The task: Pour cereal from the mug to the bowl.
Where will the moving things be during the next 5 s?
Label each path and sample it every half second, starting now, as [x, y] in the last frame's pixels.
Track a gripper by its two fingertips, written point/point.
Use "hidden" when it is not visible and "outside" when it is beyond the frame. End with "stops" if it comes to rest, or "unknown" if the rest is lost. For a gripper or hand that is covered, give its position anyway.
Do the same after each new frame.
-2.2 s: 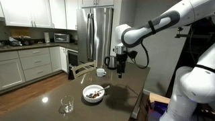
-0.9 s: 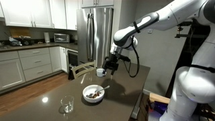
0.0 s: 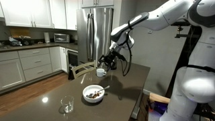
gripper: [107, 71]/[99, 67] [104, 67]/[97, 61] [107, 67]/[101, 61] [106, 67]/[100, 61] [105, 71]/[101, 66] [104, 71]/[101, 66] [103, 69]/[103, 65] [104, 72]/[105, 68] [103, 72]/[104, 68] [102, 70]/[103, 67] [104, 72]/[105, 69]

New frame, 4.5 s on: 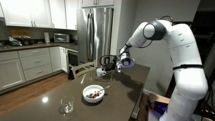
gripper: [102, 70]/[103, 67] [104, 72]/[106, 69] [104, 73]/[105, 71] [104, 73]/[104, 72] [104, 73]/[104, 73] [106, 73]/[106, 72] [108, 75]/[108, 74] [107, 76]/[107, 76] [105, 74]/[104, 73] [107, 77]/[107, 76] [106, 76]/[106, 74]

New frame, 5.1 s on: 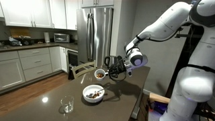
white mug: [100, 75] [98, 74] [96, 75] [94, 73] stops
brown cereal: [100, 76] [98, 75] [95, 77] [92, 74] [90, 73] [91, 73] [91, 73] [91, 73] [91, 74] stops
gripper: [106, 75]/[105, 74] [104, 75]/[103, 73] [102, 77]/[102, 75] [98, 74]/[98, 72] [97, 74]/[97, 72] [98, 74]/[98, 72] [97, 72]/[97, 70] [97, 71]/[97, 69] [97, 72]/[97, 70] stops

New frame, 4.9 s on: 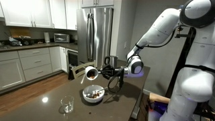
white mug: [92, 73] [92, 73] [93, 73] [94, 75] [94, 74] [94, 72] [95, 75] [96, 78] [95, 76] [94, 75] [94, 74]
brown cereal: [91, 75] [92, 75] [93, 75] [93, 78] [93, 94] stops
gripper: [97, 73]/[97, 71] [97, 74]/[97, 72] [98, 72]/[98, 71] [99, 75]/[99, 73] [99, 74]/[100, 72] [99, 73]/[99, 72] [100, 75]/[100, 74] [101, 78]/[101, 77] [100, 76]/[100, 75] [99, 74]/[99, 73] [99, 74]/[99, 73]

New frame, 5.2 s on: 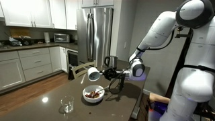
white mug: [94, 74] [95, 76] [95, 77] [95, 77] [95, 78] [96, 79] [95, 75] [96, 70] [96, 70] [95, 72] [95, 73]
gripper: [99, 74]/[99, 73] [100, 76]/[100, 75] [100, 76]/[100, 75] [100, 76]/[100, 75] [101, 78]/[100, 77] [101, 79]/[101, 77] [100, 75]/[100, 73] [101, 71]/[101, 69] [101, 71]/[102, 70] [100, 73]/[100, 72] [99, 74]/[100, 73]

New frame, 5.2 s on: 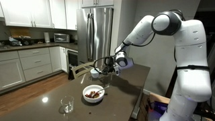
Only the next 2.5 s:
gripper: [99, 73]/[100, 73] [100, 73]/[100, 72] [100, 73]/[101, 72] [101, 72]/[101, 71] [101, 71]/[102, 70] [103, 70]/[104, 66]

